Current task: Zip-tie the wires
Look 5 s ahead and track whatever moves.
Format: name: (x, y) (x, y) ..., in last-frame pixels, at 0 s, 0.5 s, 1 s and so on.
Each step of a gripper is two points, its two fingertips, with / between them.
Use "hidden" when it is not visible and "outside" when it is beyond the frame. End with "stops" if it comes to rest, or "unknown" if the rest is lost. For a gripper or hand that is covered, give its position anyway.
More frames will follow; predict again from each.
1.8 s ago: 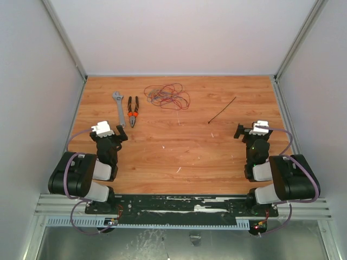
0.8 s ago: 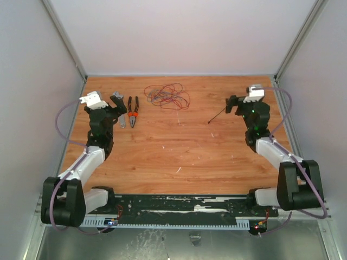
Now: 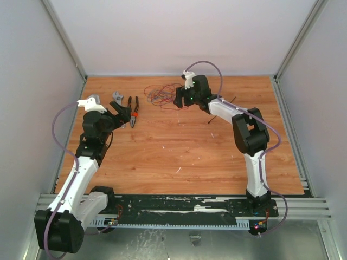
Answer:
thin pink wire: (170, 95) (170, 95) (170, 95) (172, 87) (174, 77) (178, 60) (182, 56) (188, 56) (196, 56) (204, 56) (219, 64)
red wire: (170, 98) (170, 98) (170, 98) (170, 98) (170, 99) (170, 104) (169, 111) (170, 114) (172, 114) (173, 114) (174, 104)
red wire: (168, 95) (168, 95) (168, 95) (168, 95) (168, 96) (167, 101) (166, 107) (167, 109) (168, 110) (169, 110) (171, 102)
tangle of coloured wires: (164, 96) (164, 96) (164, 96) (164, 96) (164, 96) (164, 101) (165, 108) (166, 110) (167, 109) (168, 109) (169, 103)
left gripper: (111, 101)/(129, 108) (112, 103)/(130, 110) (113, 104)/(131, 111) (113, 103)/(132, 111) (113, 101)/(133, 109) (114, 97)/(137, 104) (137, 102)/(159, 109) (157, 107)/(173, 114) (164, 107)/(174, 111) (171, 107)/(175, 109) (162, 78)/(164, 78)
right gripper: (175, 103)/(184, 106) (174, 104)/(180, 107) (173, 105)/(177, 107) (175, 82)/(177, 83) (177, 51)/(179, 51) (181, 22)/(182, 22) (190, 9)/(191, 8) (203, 8)/(205, 7) (218, 11)/(220, 9) (233, 13)/(235, 11) (250, 35)/(252, 34)

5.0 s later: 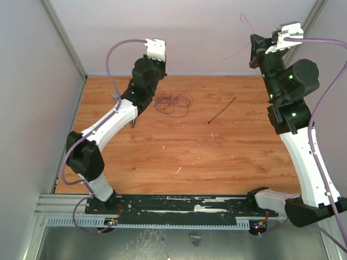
thin pink wire: (220, 64) (210, 77) (195, 105) (188, 128) (195, 136) (202, 138) (209, 139) stops
left gripper: (161, 76)/(164, 76) (141, 96)/(144, 96) (132, 119)/(135, 119) (134, 138)/(137, 138) (144, 144)/(147, 144) (149, 145)/(152, 145) (153, 146)/(156, 146) (153, 145)/(160, 147) (153, 145)/(163, 148) (150, 135)/(162, 138) (138, 102)/(149, 101)
right gripper: (250, 36)/(253, 35) (242, 56)/(244, 54) (230, 94)/(232, 93) (226, 124)/(228, 123) (238, 132)/(239, 131) (249, 137)/(251, 136) (259, 141)/(261, 140) (259, 140)/(263, 138) (259, 136)/(266, 130) (251, 124)/(263, 108) (223, 107)/(232, 92)

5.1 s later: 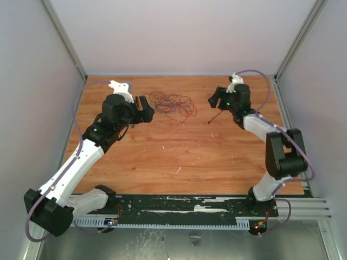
red wire: (176, 107) (176, 107) (177, 106) (181, 84) (184, 61) (187, 56) (189, 63) (241, 48) (265, 99) (236, 82) (205, 62)
red wire: (172, 104) (172, 104) (172, 104) (179, 98) (185, 91) (189, 94) (190, 103) (179, 87) stops
tangle of coloured wires: (169, 104) (169, 104) (169, 104) (176, 98) (182, 91) (186, 94) (189, 103) (176, 87) (173, 87) stops
left gripper: (132, 97)/(143, 96) (130, 103)/(141, 102) (130, 103)/(141, 102) (139, 94)/(152, 99) (148, 85)/(163, 96) (162, 76)/(177, 89) (181, 67)/(194, 79) (164, 59)/(176, 71) (161, 62)/(175, 74) (164, 74)/(179, 86) (167, 86)/(184, 98)
right gripper: (209, 102)/(219, 88) (189, 105)/(195, 107) (188, 98)/(190, 100) (189, 62)/(191, 62) (190, 25)/(192, 25) (194, 9)/(196, 7) (200, 7)/(202, 5) (257, 26)/(260, 24) (263, 36)/(266, 34) (243, 27)/(245, 26) (222, 18)/(224, 16)

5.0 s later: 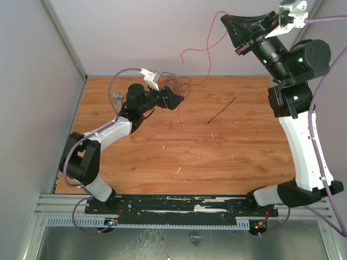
red wire: (203, 61) (207, 74) (204, 59) (202, 72) (206, 67) (206, 66) (206, 74) (208, 85) (207, 101) (203, 122) (202, 127)
left gripper: (167, 86)/(184, 99) (177, 99)/(195, 114) (178, 102)/(191, 117) (182, 113)/(195, 129) (188, 118)/(200, 134) (196, 115)/(208, 130) (192, 117)/(202, 128) (180, 124)/(186, 130) (167, 132)/(170, 132) (161, 137)/(163, 137) (164, 135)/(166, 136)
right gripper: (221, 18)/(223, 16) (214, 17)/(216, 15) (217, 17)/(219, 15) (216, 18)/(218, 16) (219, 18)/(221, 16) (220, 18)/(222, 16) (229, 25)/(231, 23) (242, 37)/(245, 35) (254, 52)/(256, 51) (254, 96)/(257, 94) (251, 111)/(253, 109)

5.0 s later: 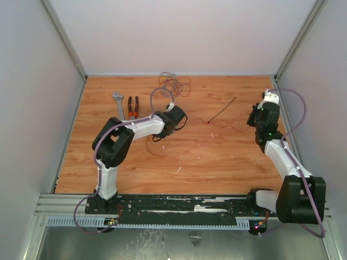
red wire: (202, 127) (203, 125) (209, 125) (211, 126) (212, 127) (212, 127) (212, 127) (211, 128) (205, 131) (204, 131) (202, 131)
left gripper: (164, 135)/(166, 136) (164, 135)/(166, 136) (160, 136)/(163, 137) (158, 132)/(162, 134) (158, 123)/(166, 126) (161, 120)/(171, 123) (163, 123)/(173, 126) (162, 130)/(169, 132) (154, 138)/(162, 140) (152, 135)/(162, 138) (143, 94)/(154, 92)
right gripper: (251, 112)/(253, 109) (251, 113)/(253, 111) (255, 115)/(259, 111) (254, 119)/(261, 108) (253, 120)/(262, 104) (252, 119)/(262, 102) (252, 118)/(262, 101) (252, 117)/(262, 100) (250, 114)/(261, 98) (247, 109)/(258, 94) (209, 93)/(221, 81)

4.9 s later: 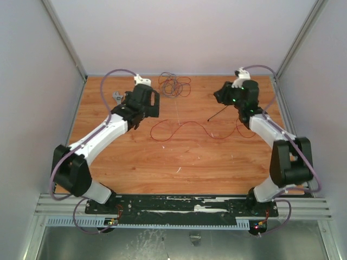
red wire: (177, 86) (177, 86) (177, 86) (177, 86) (177, 87) (176, 80) (175, 72) (177, 58) (178, 72) (180, 77) (185, 72)
tangle of coloured wires: (172, 85) (172, 85) (172, 85) (172, 85) (172, 85) (172, 84) (171, 82) (173, 93) (174, 108) (174, 111) (172, 111)
left gripper: (145, 93)/(157, 92) (130, 96)/(142, 94) (131, 97)/(142, 96) (131, 97)/(142, 96) (130, 98)/(142, 97) (131, 97)/(142, 96) (131, 96)/(142, 95) (140, 93)/(154, 103) (150, 88)/(168, 100) (162, 81)/(179, 93) (170, 79)/(182, 92)
right gripper: (214, 95)/(226, 82) (182, 85)/(191, 72) (178, 93)/(184, 80) (177, 95)/(182, 83) (177, 96)/(180, 92) (176, 77)/(178, 76) (175, 53)/(176, 52) (180, 17)/(181, 16) (181, 11)/(183, 9) (186, 13)/(187, 11) (202, 11)/(204, 9)

